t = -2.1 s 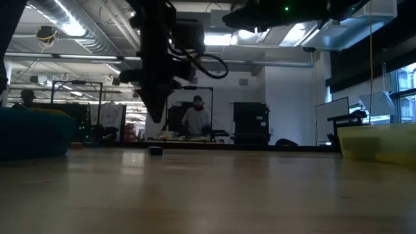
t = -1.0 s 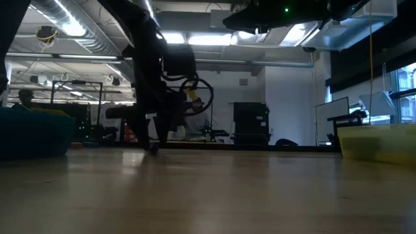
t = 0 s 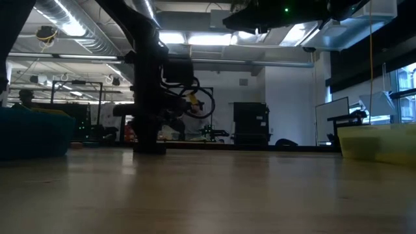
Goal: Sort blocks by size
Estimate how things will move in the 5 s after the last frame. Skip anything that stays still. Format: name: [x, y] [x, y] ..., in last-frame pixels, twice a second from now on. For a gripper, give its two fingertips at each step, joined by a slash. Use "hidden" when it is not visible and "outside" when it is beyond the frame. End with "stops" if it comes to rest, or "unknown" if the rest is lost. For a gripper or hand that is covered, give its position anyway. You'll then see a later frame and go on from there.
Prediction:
dark rectangular block: [150, 149] [161, 91] [172, 41] [178, 18] [178, 18] [178, 18] [177, 23] [176, 25] [176, 25] [176, 27] [194, 31]
robot's left gripper: [150, 153]/[148, 153] [164, 100]/[163, 100] [175, 41]/[175, 40] [183, 20]/[183, 18] [184, 21]/[184, 19] [184, 22]/[183, 20] [182, 30]/[181, 28] [183, 27]/[182, 25] [183, 27]/[182, 25] [183, 27]/[182, 24] [170, 29]/[168, 21]
robot's right gripper: [222, 22]/[226, 27] [222, 21]/[226, 27] [217, 4]/[216, 13] [189, 9]/[190, 20] outside/[176, 10] [172, 5]/[172, 8] [172, 9]/[172, 11] [173, 9]/[173, 11] [173, 10]/[173, 13] [173, 13]/[173, 15] [176, 12]/[177, 14]

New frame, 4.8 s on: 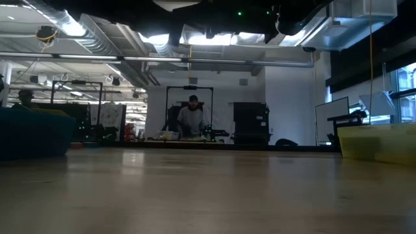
dark rectangular block: [176, 28] [221, 36] [281, 58] [343, 96] [373, 122] hidden hidden hidden hidden hidden hidden
teal rectangular block: [91, 144] [91, 144] [91, 144] [91, 144] [91, 144] [91, 144] [91, 144] [91, 144] [91, 144] [91, 144] [105, 145]
robot's left gripper: [181, 29]/[180, 22] [153, 42]/[148, 33] [154, 50]/[149, 43] [154, 51]/[149, 44] [154, 51]/[149, 44] [149, 60]/[150, 58] [130, 83]/[138, 85] [117, 110]/[120, 113] [96, 133]/[96, 133] [90, 141]/[90, 141] [102, 143]/[102, 143]
robot's right gripper: [173, 12]/[173, 14] [199, 18]/[200, 20] [268, 51]/[270, 52] [327, 95]/[330, 95] [361, 128]/[366, 127] [314, 107]/[323, 106] [243, 58]/[250, 62] [217, 28]/[223, 35] stops

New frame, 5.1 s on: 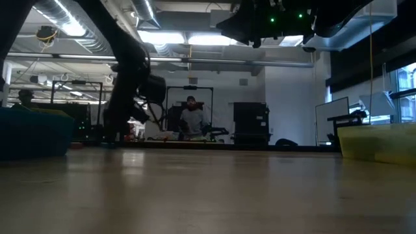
teal rectangular block: [108, 146] [129, 148] [142, 150] [142, 150] [142, 150] [141, 150] [140, 150] [140, 149] [140, 148] [146, 107] [158, 67]
robot's left gripper: [107, 143]/[107, 143] [131, 146]/[131, 146] [143, 131]/[142, 131] [147, 132]/[144, 132] [154, 137]/[137, 138] [151, 149]/[136, 151] [147, 149]/[134, 152] [144, 150]/[140, 152] [143, 149]/[141, 150] [147, 113]/[146, 112] [161, 68]/[161, 66]
robot's right gripper: [216, 27]/[221, 34] [216, 29]/[221, 36] [216, 32]/[221, 38] [222, 36]/[227, 39] [223, 39]/[227, 43] [223, 39]/[227, 43] [223, 39]/[227, 43] [223, 39]/[227, 43] [223, 40]/[227, 43] [223, 42]/[227, 46] [217, 27]/[218, 32]

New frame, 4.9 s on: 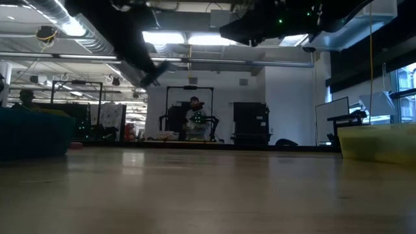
teal rectangular block: [155, 74] [172, 39] [174, 30] [176, 24] [176, 24] [180, 23] [228, 38] [291, 73] [362, 102] hidden hidden
robot's left gripper: [157, 78]/[156, 77] [173, 42]/[173, 40] [179, 30]/[179, 26] [179, 25]/[179, 21] [179, 24]/[179, 21] [173, 37]/[172, 31] [140, 86]/[136, 84] [134, 107]/[129, 106] [136, 105]/[131, 105] [136, 105]/[131, 105] [142, 98]/[138, 96]
robot's right gripper: [219, 31]/[221, 36] [207, 21]/[208, 28] outside/[195, 7] [173, 6]/[175, 15] [172, 12]/[173, 17] [173, 14]/[175, 17] [212, 31]/[215, 34] [278, 74]/[282, 74] [346, 102]/[352, 100] [381, 124]/[388, 120] [320, 96]/[332, 94]

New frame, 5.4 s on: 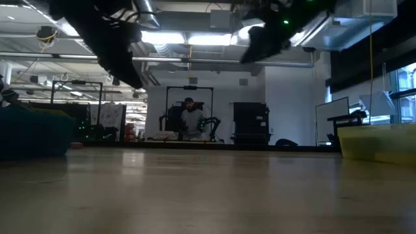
red rectangular block: [75, 146] [75, 146] [75, 146] [76, 146] [84, 146] [115, 148] [134, 150] [137, 150] stops
robot's left gripper: [140, 88]/[141, 87] [113, 105]/[115, 107] [84, 130]/[84, 130] [74, 137]/[75, 137] [81, 143]/[81, 143] [112, 145]/[112, 145] [138, 138]/[138, 138] [143, 122]/[142, 122] [143, 137]/[126, 140] [149, 144]/[130, 148] [148, 148]/[133, 151]
robot's right gripper: [244, 66]/[254, 65] [222, 41]/[231, 40] [223, 52]/[232, 50] [221, 49]/[229, 49] [220, 48]/[228, 49] [220, 48]/[228, 48] [220, 48]/[228, 49] [221, 52]/[229, 53] [223, 56]/[230, 56] stops

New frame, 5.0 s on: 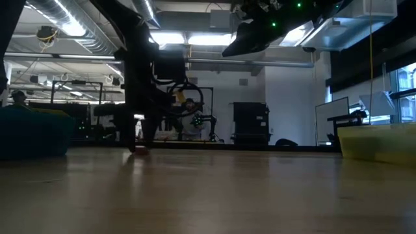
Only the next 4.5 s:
red rectangular block: [140, 150] [145, 150] [153, 150] [153, 150] [159, 130] [157, 70] [159, 40] [163, 32] [166, 25] [168, 22]
robot's left gripper: [148, 148]/[133, 151] [146, 149]/[142, 150] [154, 148]/[153, 149] [152, 154]/[150, 155] [153, 149]/[151, 150] [161, 73]/[160, 72] [159, 42]/[158, 40] [166, 30]/[165, 27] [171, 23]/[170, 20] [171, 21]/[170, 18]
robot's right gripper: [223, 56]/[230, 55] [223, 56]/[230, 55] [223, 56]/[230, 55] [223, 56]/[230, 55] [223, 57]/[230, 56] [221, 54]/[227, 55] [196, 26]/[198, 34] [171, 12]/[172, 25] [165, 8]/[168, 20] [166, 11]/[167, 15]

